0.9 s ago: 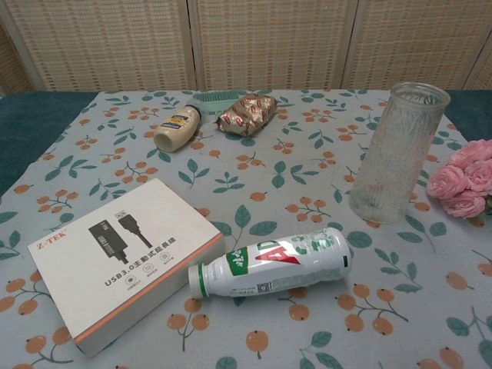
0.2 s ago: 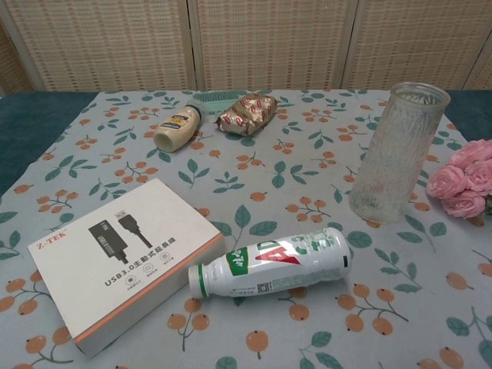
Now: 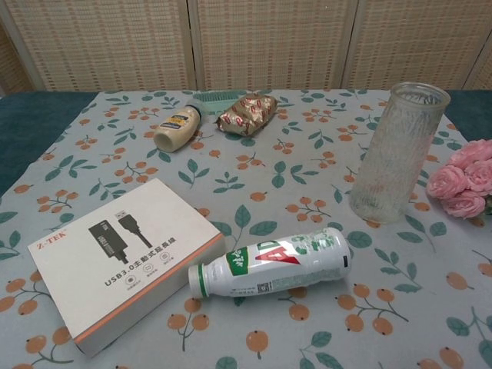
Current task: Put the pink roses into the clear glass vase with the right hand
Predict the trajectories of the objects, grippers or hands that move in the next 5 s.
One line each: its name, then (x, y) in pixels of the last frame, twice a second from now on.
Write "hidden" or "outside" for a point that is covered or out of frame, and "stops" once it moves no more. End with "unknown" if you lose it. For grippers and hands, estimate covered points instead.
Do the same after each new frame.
pink rose bouquet: (466, 181) (466, 181) (467, 185) (474, 170) hidden (457, 40) (455, 36) (463, 36) (462, 48) (444, 60) (433, 52)

